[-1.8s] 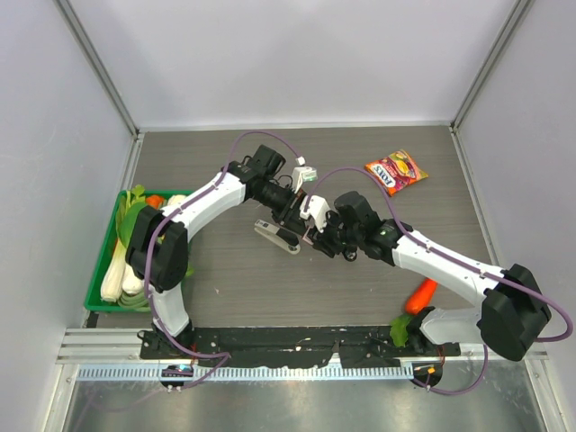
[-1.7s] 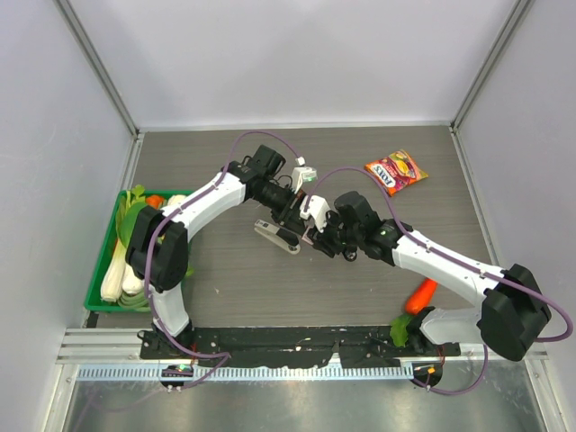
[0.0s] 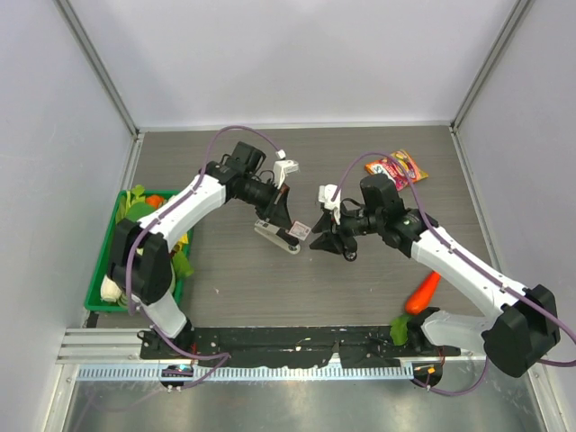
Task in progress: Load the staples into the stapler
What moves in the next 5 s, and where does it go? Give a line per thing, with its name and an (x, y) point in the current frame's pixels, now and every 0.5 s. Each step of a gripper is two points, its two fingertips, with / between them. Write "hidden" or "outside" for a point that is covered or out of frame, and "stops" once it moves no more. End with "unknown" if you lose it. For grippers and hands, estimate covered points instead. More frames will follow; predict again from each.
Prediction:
white and red staple box sleeve: (300, 230) (300, 228) (298, 222) (297, 216) stops
robot's left gripper: (292, 226)/(292, 227) (291, 224)/(291, 225) (284, 213)/(285, 214) stops
robot's right gripper: (311, 245)/(312, 231) (313, 253)/(313, 238) (313, 255)/(317, 229) (315, 259)/(317, 230) (322, 263)/(321, 233) (327, 252)/(324, 220) (314, 246)/(316, 217) (310, 231)/(315, 202) (306, 230)/(311, 202) (305, 227)/(309, 205) (305, 229)/(308, 207)

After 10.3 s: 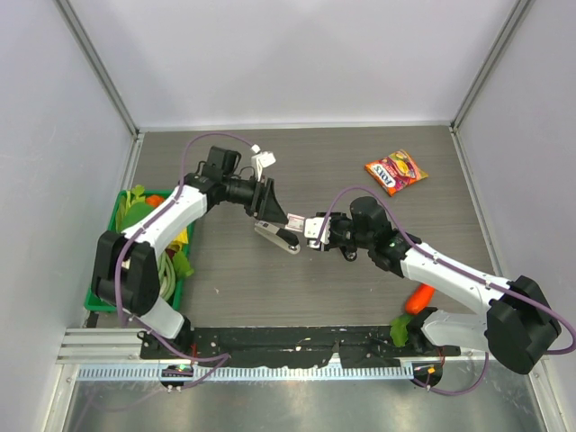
white and red staple box sleeve: (299, 223) (298, 223) (297, 223) (294, 220) (289, 214) (282, 209) (269, 195) (250, 195) (242, 201) (240, 206) (239, 206)
small tray of staples: hidden hidden hidden hidden hidden (308, 215) (324, 207) (372, 206) (387, 224) (385, 239) (385, 239)
robot's left gripper: (282, 217)/(289, 221) (288, 222)/(291, 224) (289, 223)/(290, 224) (285, 217)/(286, 217) (278, 210)/(278, 210) (273, 206)/(273, 207) (263, 196)/(264, 197) (240, 192)/(240, 192) (238, 196)/(239, 196) (229, 194)/(246, 193) (223, 186)/(241, 188)
robot's right gripper: (309, 233)/(310, 219) (309, 234)/(310, 220) (309, 234)/(311, 220) (308, 227)/(310, 213) (312, 226)/(314, 212) (318, 224)/(320, 211) (328, 219)/(332, 206) (385, 209)/(392, 198) (392, 247)/(396, 234) (392, 260)/(399, 232) (391, 253)/(403, 228)

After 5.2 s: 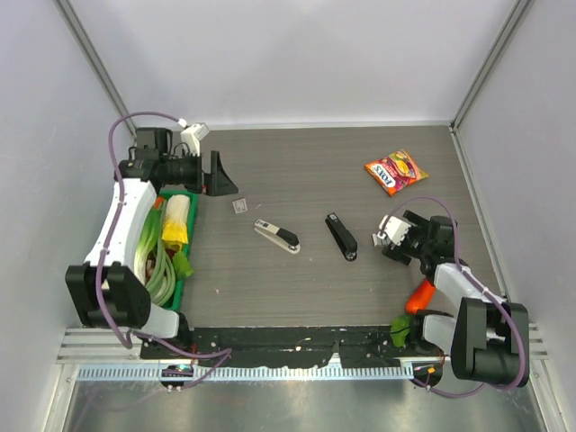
robot's left gripper: (218, 185)/(238, 189) (202, 201)/(226, 211) (194, 213)/(219, 220) (195, 214)/(219, 220) (196, 215)/(219, 221) (195, 215)/(218, 220) (196, 215)/(218, 220) (284, 193)/(295, 223) (335, 212)/(321, 238) (353, 229)/(335, 249) (350, 235)/(345, 243)
robot's right gripper: (395, 246)/(410, 222) (400, 228)/(421, 210) (387, 221)/(398, 213) (383, 235)/(392, 231) (384, 236)/(392, 232) (385, 236)/(393, 233) (384, 234)/(394, 229) (393, 224)/(411, 212) (431, 229)/(452, 225) (429, 230)/(449, 226) (426, 229)/(446, 222)

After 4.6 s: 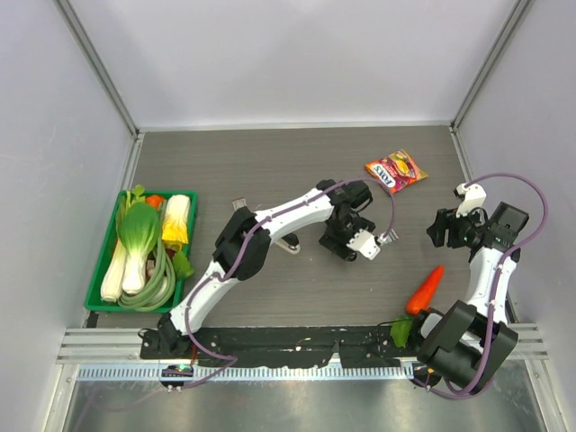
black stapler: (341, 237) (344, 233) (313, 215) (315, 227) (317, 231) (305, 212) (286, 190) (275, 183) (277, 191) (279, 195) (281, 195)
robot's left gripper: (351, 234)/(335, 252) (349, 230)/(346, 239) (316, 204)/(316, 217) (317, 225)/(317, 236) (322, 228)/(322, 239) (300, 188)/(303, 199) (290, 150)/(295, 157) (291, 140)/(294, 144) (294, 151)/(296, 155) (297, 158)/(299, 162) (297, 159)/(300, 164)
robot's right gripper: (429, 230)/(449, 226) (423, 229)/(443, 222) (382, 234)/(395, 200) (341, 245)/(343, 214) (329, 235)/(333, 212) (328, 221)/(329, 215) (305, 228)/(306, 222) (280, 236)/(281, 229) (283, 229)/(284, 212) (278, 216)/(279, 201) (277, 208)/(278, 201)

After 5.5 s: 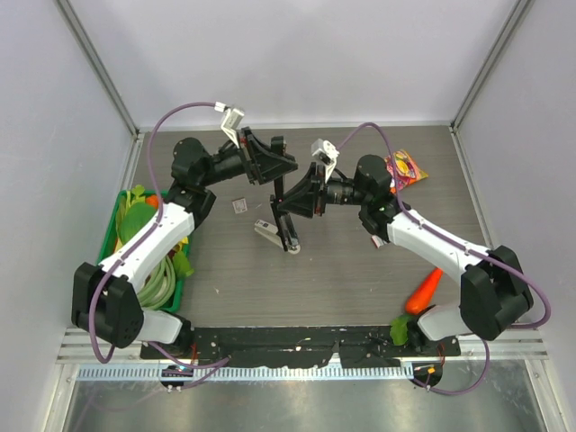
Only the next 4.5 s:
black stapler: (282, 194) (286, 183) (292, 180) (312, 185) (335, 195) (337, 207) (336, 210) stops
robot's left gripper: (294, 157)/(296, 162) (282, 151)/(284, 156) (273, 142)/(281, 154) (234, 119)/(258, 138) (206, 164)/(237, 177) (207, 165)/(237, 178) (208, 166)/(237, 179) (208, 166)/(237, 179) (211, 167)/(239, 181) (250, 185)/(264, 211)
robot's right gripper: (279, 205)/(280, 199) (292, 192)/(293, 185) (298, 188)/(301, 183) (319, 189)/(324, 186) (336, 200)/(343, 197) (336, 208)/(342, 206) (334, 209)/(340, 207) (328, 202)/(343, 198) (330, 185)/(347, 179) (336, 179)/(355, 163)

